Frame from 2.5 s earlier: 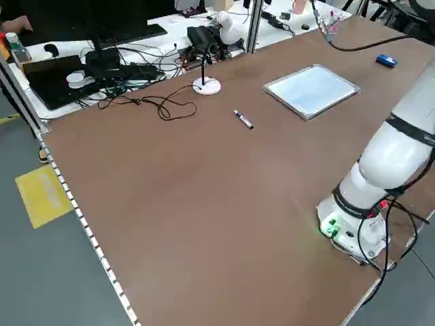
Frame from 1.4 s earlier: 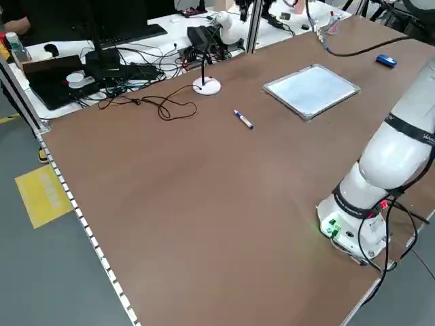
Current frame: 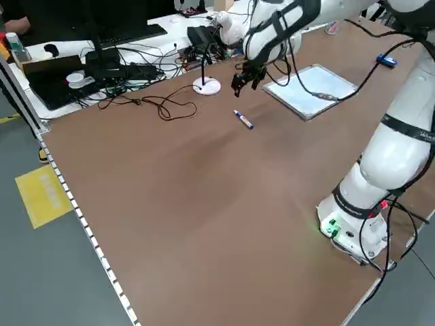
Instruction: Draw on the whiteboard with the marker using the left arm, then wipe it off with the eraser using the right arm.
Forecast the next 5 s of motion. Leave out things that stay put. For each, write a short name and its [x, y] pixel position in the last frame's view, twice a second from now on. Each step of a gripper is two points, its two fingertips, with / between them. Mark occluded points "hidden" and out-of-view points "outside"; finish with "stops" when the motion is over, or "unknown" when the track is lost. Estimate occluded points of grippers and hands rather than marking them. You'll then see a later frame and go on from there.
blue and white marker: [243, 120] [243, 120] [243, 120] [243, 120] [243, 120] [243, 120] [243, 120] [243, 120] [249, 114] [262, 97] [278, 83]
left gripper: [237, 96]/[254, 88] [237, 106]/[252, 100] [238, 114]/[251, 108] [239, 118]/[252, 113] [241, 122]/[253, 117] [242, 124]/[252, 119] [244, 125]/[252, 121] [245, 125]/[251, 122] [252, 118]/[256, 116] [266, 101]/[270, 99] [283, 85]/[286, 83]

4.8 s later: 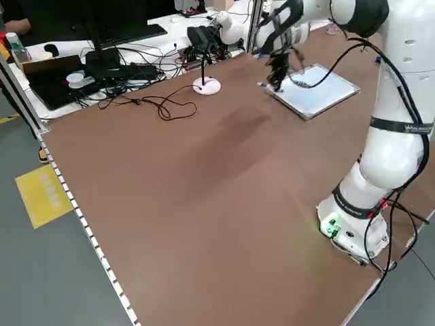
blue and white marker: [270, 88] [290, 76] [310, 64] hidden hidden hidden hidden hidden hidden hidden hidden
left gripper: [275, 90]/[279, 88] [294, 77]/[298, 75] [313, 64]/[317, 62] [322, 62]/[325, 60] [324, 68]/[327, 66] [326, 73]/[329, 71] [325, 75]/[328, 73] [324, 77]/[327, 75] [321, 77]/[325, 75] [319, 77]/[323, 75] [318, 76]/[321, 74]

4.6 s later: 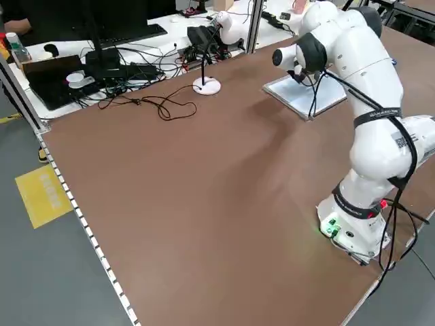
blue and white marker: hidden hidden hidden hidden hidden hidden [298, 60] [280, 69] [261, 77] [249, 88] [243, 102]
left gripper: [319, 77]/[322, 75] [318, 76]/[321, 74] [317, 76]/[320, 74] [314, 75]/[317, 73] [311, 69]/[315, 67] [309, 60]/[313, 58] [301, 59]/[304, 57] [283, 69]/[287, 67] [265, 79]/[269, 77] [253, 91]/[257, 89] [246, 106]/[251, 104]

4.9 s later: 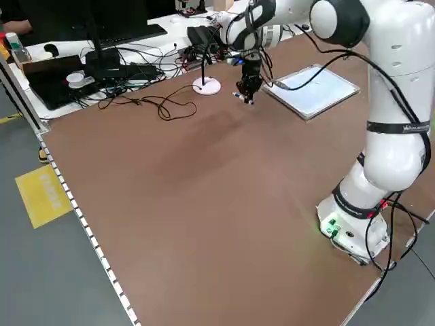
blue and white marker: [243, 98] [241, 115] [241, 119] [241, 122] stops
left gripper: [246, 103]/[251, 101] [245, 121]/[249, 118] [244, 123]/[252, 119] [242, 125]/[254, 120] [241, 127]/[257, 122] [235, 107]/[251, 102] [233, 82]/[251, 78] [239, 49]/[257, 44] [245, 16]/[264, 11] [249, 12]/[269, 7] [253, 9]/[274, 4]

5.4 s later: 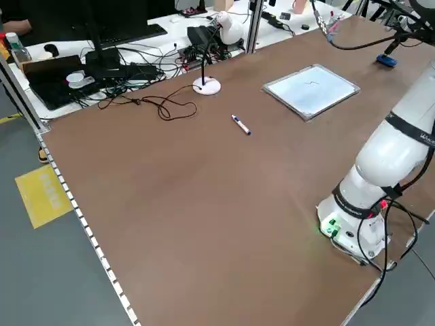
blue eraser: [387, 61] [387, 61] [387, 61] [386, 61] [381, 60] [377, 59] [368, 56] [357, 55] [348, 57] [340, 63] [334, 69]
left gripper: [251, 10]/[273, 6] [251, 11]/[272, 7] [251, 11]/[272, 7] [251, 12]/[272, 8] [251, 12]/[272, 8] [251, 13]/[271, 8] [250, 13]/[270, 8] [249, 14]/[268, 9] [247, 15]/[266, 9] stops
right gripper: [383, 58]/[388, 55] [383, 58]/[388, 56] [383, 59]/[388, 56] [382, 59]/[387, 57] [378, 58]/[383, 55] [374, 56]/[379, 54] [365, 53]/[370, 51] [355, 53]/[360, 50] [346, 54]/[351, 52] [338, 61]/[342, 58] [332, 67]/[337, 64]

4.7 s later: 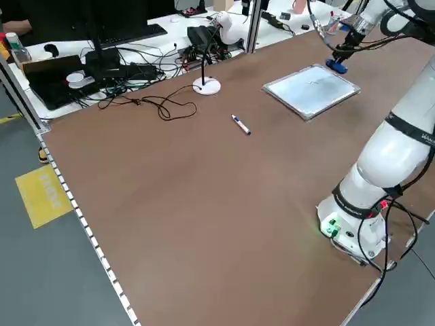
blue eraser: [336, 67] [333, 71] [330, 75] [326, 78] [322, 80] [319, 83] [315, 85] [312, 87] [310, 86] [316, 75] [322, 63]
right gripper: [334, 65]/[339, 62] [330, 69]/[335, 66] [326, 73]/[331, 70] [323, 76]/[328, 73] [319, 78]/[324, 75] [315, 80]/[321, 77] [312, 81]/[318, 80] [309, 83]/[315, 82] [308, 81]/[314, 82] [313, 70]/[320, 71] [319, 59]/[325, 60]

